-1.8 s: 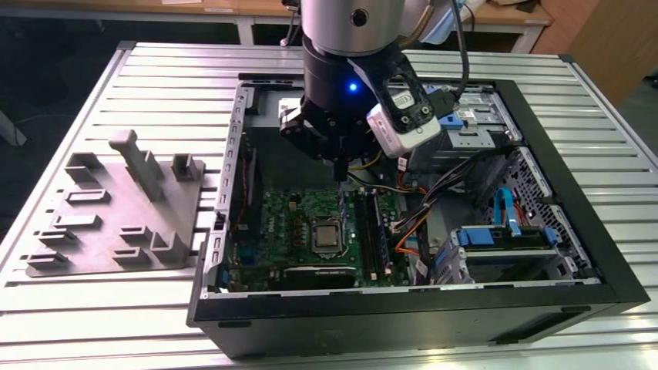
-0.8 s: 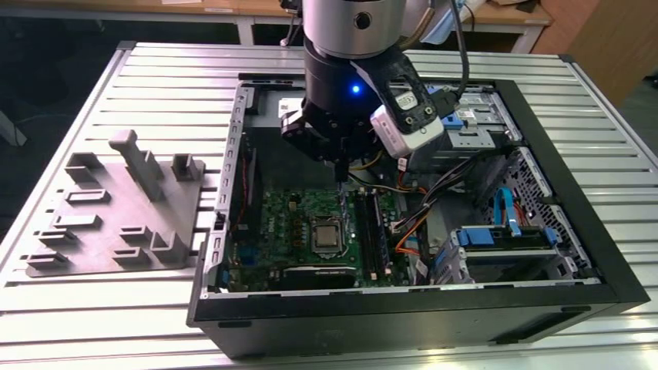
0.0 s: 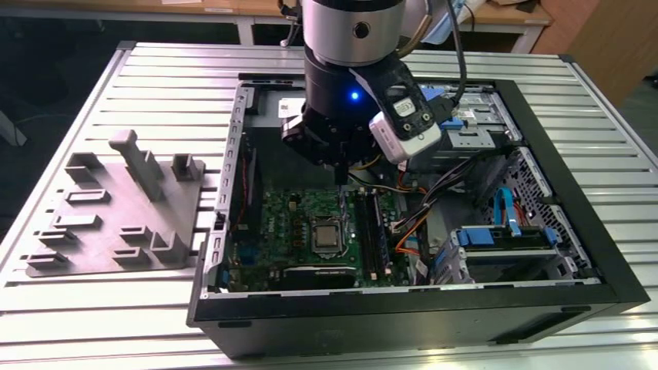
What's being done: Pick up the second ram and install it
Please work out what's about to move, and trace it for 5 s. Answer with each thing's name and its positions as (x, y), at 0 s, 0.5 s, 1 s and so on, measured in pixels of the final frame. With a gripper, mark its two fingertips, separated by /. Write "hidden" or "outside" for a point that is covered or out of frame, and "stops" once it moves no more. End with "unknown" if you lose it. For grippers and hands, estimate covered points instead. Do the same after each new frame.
blue RAM stick: (342, 192) (342, 194) (342, 195) (342, 196) (348, 196) (355, 197) (362, 198) (370, 199) (377, 200) (380, 201) (380, 206)
gripper: (343, 188)/(342, 188) (342, 188)/(341, 188) (342, 188)/(341, 189) (343, 190)/(342, 190) (349, 190)/(348, 190) (358, 190)/(356, 190) (367, 191)/(366, 191) (376, 191)/(375, 191) (382, 191)/(380, 191) (381, 195)/(380, 195) (380, 199)/(379, 199)

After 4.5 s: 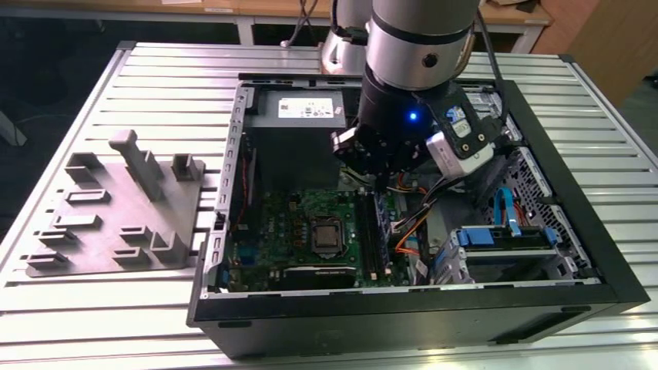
blue RAM stick: (380, 201) (380, 206) (380, 210) (379, 214) (378, 218) (377, 220) (376, 223) (375, 224) stops
gripper: (381, 195)/(380, 195) (380, 199)/(379, 199) (379, 202)/(378, 203) (378, 206)/(377, 206) (377, 210)/(376, 210) (377, 213)/(376, 213) (376, 215)/(375, 216) (375, 217)/(374, 217) stops

